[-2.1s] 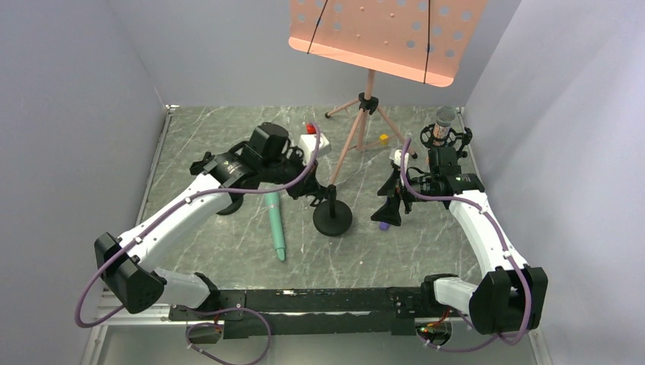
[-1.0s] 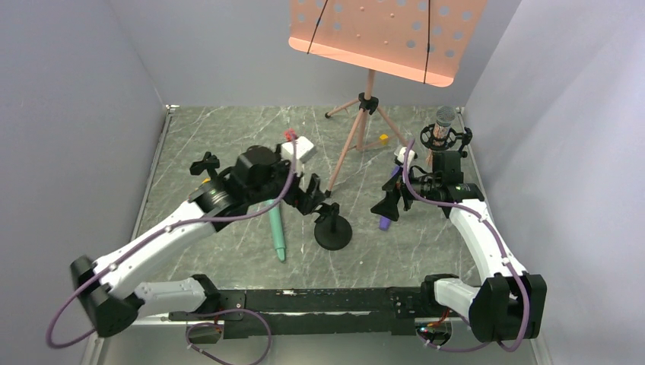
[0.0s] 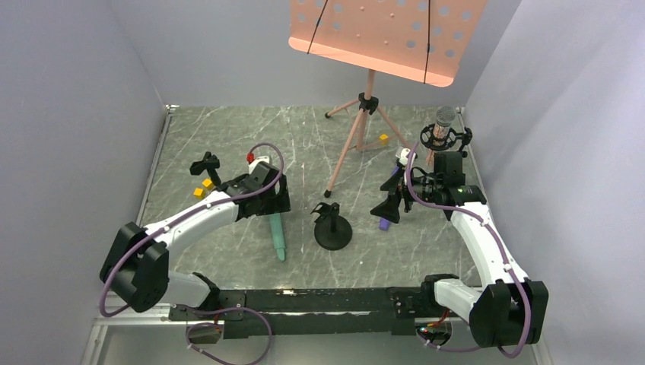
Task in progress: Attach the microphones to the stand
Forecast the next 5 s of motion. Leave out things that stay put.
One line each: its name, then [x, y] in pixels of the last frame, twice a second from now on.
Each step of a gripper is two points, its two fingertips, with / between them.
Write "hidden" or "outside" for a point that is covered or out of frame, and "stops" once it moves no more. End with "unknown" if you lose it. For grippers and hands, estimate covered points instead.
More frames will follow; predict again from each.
green microphone: [275, 221] [275, 221] [275, 221] [275, 221] [275, 221] [276, 212] [278, 202] [289, 193] [314, 189] [325, 178] [343, 170]
robot's left gripper: [258, 210]/[285, 206] [262, 208]/[289, 208] [264, 204]/[292, 204] [261, 208]/[288, 208] [263, 209]/[289, 207] [271, 208]/[281, 208] [273, 187]/[285, 187] [298, 172]/[305, 182] [326, 175]/[329, 188] [336, 158]/[338, 173] [355, 153]/[356, 167]
robot's right gripper: [371, 211]/[380, 188] [371, 211]/[380, 188] [371, 212]/[380, 189] [371, 212]/[380, 189] [371, 212]/[380, 189] [371, 212]/[380, 189] [372, 214]/[380, 191] [371, 219]/[377, 195] [371, 224]/[374, 198] [372, 184]/[373, 151] [353, 181]/[346, 151]

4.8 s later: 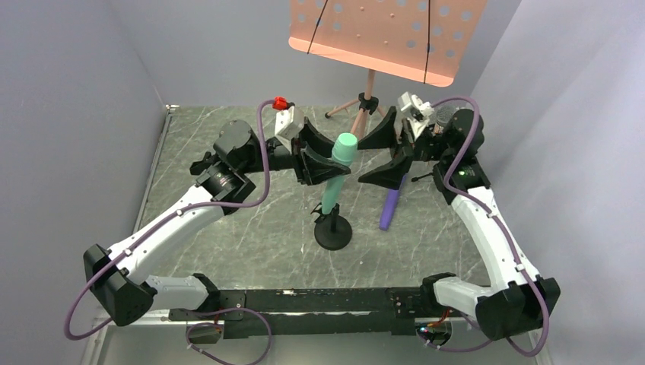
green microphone: [339, 171] [353, 166] [355, 162] [353, 162] [351, 158] [351, 156] [352, 155] [353, 153] [350, 157] [350, 162] [351, 163]
robot's left gripper: [349, 155]/[351, 169] [365, 150]/[366, 164] [366, 145]/[369, 159] [352, 135]/[363, 164] [294, 187]/[305, 207] [300, 207]/[307, 218] [317, 158]/[333, 183] [344, 170]/[351, 180] [335, 171]/[339, 179] [334, 180]/[337, 189] [336, 181]/[339, 189]
robot's right gripper: [359, 177]/[354, 146] [346, 182]/[340, 156] [345, 178]/[340, 160] [344, 176]/[341, 167] [340, 171]/[339, 161] [339, 159]/[340, 154] [341, 156]/[342, 152] [341, 155]/[342, 152] [344, 173]/[346, 151] [356, 156]/[354, 135] [353, 154]/[350, 141]

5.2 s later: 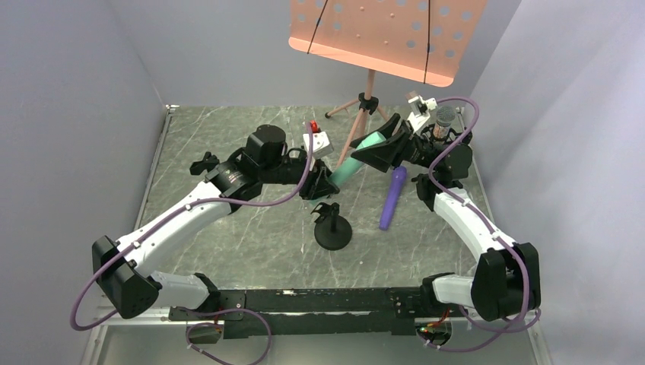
green microphone: [352, 163] [355, 164] [358, 163] [358, 167] [358, 169] [358, 169] [358, 170] [358, 172] [358, 172] [356, 173] [351, 177]
robot's left gripper: [336, 179]/[339, 190] [290, 178]/[304, 200] [312, 208]/[312, 208] [318, 218]/[318, 218] [319, 219]/[320, 220] [314, 215]/[315, 215] [316, 215]/[317, 217] [312, 211]/[312, 212] [316, 214]/[316, 214] [318, 211]/[320, 216] [318, 210]/[321, 217]
robot's right gripper: [352, 152]/[351, 143] [359, 148]/[358, 139] [358, 147]/[359, 139] [358, 152]/[359, 144] [358, 154]/[359, 146] [358, 154]/[359, 146] [358, 155]/[358, 147] [357, 156]/[358, 148] [357, 156]/[358, 148] [357, 157]/[358, 149] [348, 166]/[349, 157]

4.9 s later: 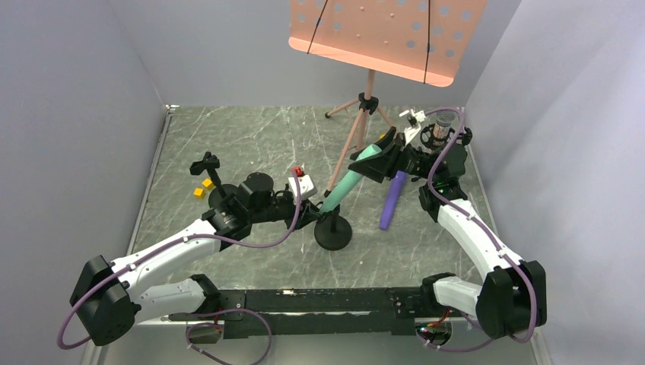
green microphone: [352, 176] [347, 178] [339, 177] [333, 185] [329, 196] [323, 201] [324, 204] [324, 204] [323, 205] [305, 186] [278, 131]
black round-base microphone stand: [332, 226] [332, 226] [332, 226] [332, 226] [334, 226] [334, 226] [334, 226] [334, 226] [333, 226] [314, 210] [285, 160]
robot's left gripper: [318, 210]/[321, 216] [318, 210]/[321, 217] [318, 210]/[322, 218] [318, 210]/[321, 219] [304, 211]/[313, 229] [293, 209]/[308, 233] [300, 205]/[315, 230] [312, 200]/[326, 224] [320, 201]/[328, 216] [297, 194]/[304, 203] [277, 126]/[286, 130]
robot's right gripper: [349, 164]/[350, 156] [339, 170]/[340, 159] [324, 167]/[326, 156] [325, 177]/[327, 164] [323, 193]/[324, 181] [316, 196]/[317, 184] [319, 205]/[321, 189] [338, 200]/[339, 175] [359, 202]/[361, 177] [367, 201]/[369, 175] [371, 199]/[373, 174]

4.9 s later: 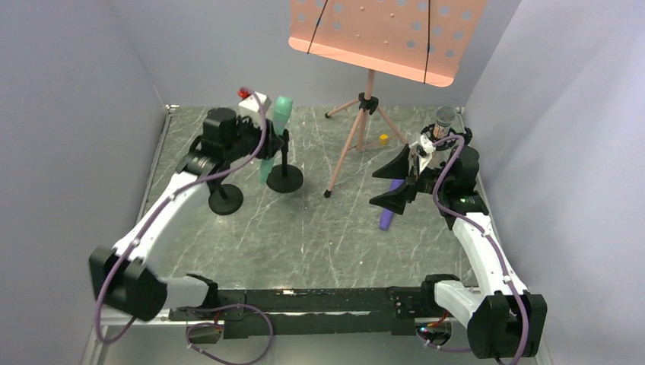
green microphone: [276, 137] [283, 117] [280, 120] stops
black round-base microphone stand: [284, 166] [286, 146] stops
black round-base microphone stand: [220, 188] [220, 188] [220, 188] [220, 188] [220, 188] [220, 188] [220, 188] [222, 187] [246, 192] [309, 213] [315, 217]
robot's left gripper: [273, 137]/[283, 142] [280, 113]/[290, 116] [272, 116]/[294, 123] [261, 104]/[288, 113] [219, 112]/[253, 121] [204, 167]/[234, 170] [174, 176]/[207, 170] [196, 166]/[210, 165] [215, 167]/[218, 168] [290, 188]/[292, 191] [317, 196]/[319, 200]
robot's right gripper: [370, 199]/[372, 174] [373, 197]/[377, 172] [373, 196]/[377, 173] [377, 193]/[382, 170] [379, 195]/[385, 172] [380, 194]/[386, 171] [380, 194]/[386, 171] [380, 195]/[386, 171] [380, 195]/[386, 170] [387, 190]/[397, 167] [388, 178]/[411, 169]

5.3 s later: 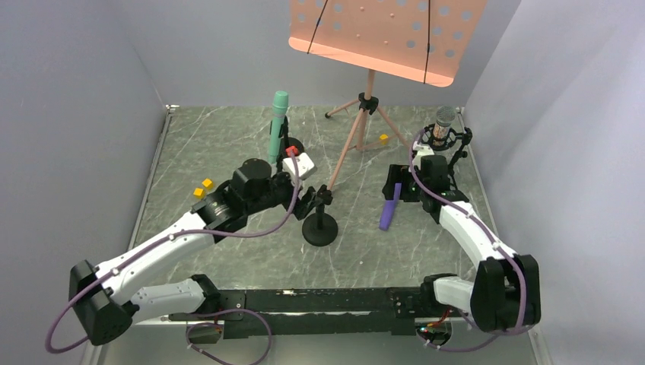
purple microphone: [393, 198] [391, 196] [388, 191] [380, 176] [350, 159] [341, 166] [316, 171] [275, 187] [260, 205] [271, 202] [283, 192]
robot's left gripper: [305, 177]/[322, 199] [268, 183]/[293, 203] [286, 188]/[304, 207] [317, 175]/[333, 189] [339, 167]/[354, 180] [341, 154]/[349, 161] [338, 156]/[343, 162] [265, 175]/[272, 188] [267, 201]/[274, 212] [273, 193]/[281, 205] [292, 181]/[299, 192]
robot's right gripper: [383, 190]/[408, 190] [386, 202]/[396, 203] [389, 194]/[397, 192] [384, 192]/[390, 186] [349, 179]/[351, 171] [348, 186]/[348, 177] [348, 199]/[349, 170] [347, 207]/[341, 174] [328, 207]/[320, 178] [325, 209]/[318, 189] [324, 203]/[320, 194]

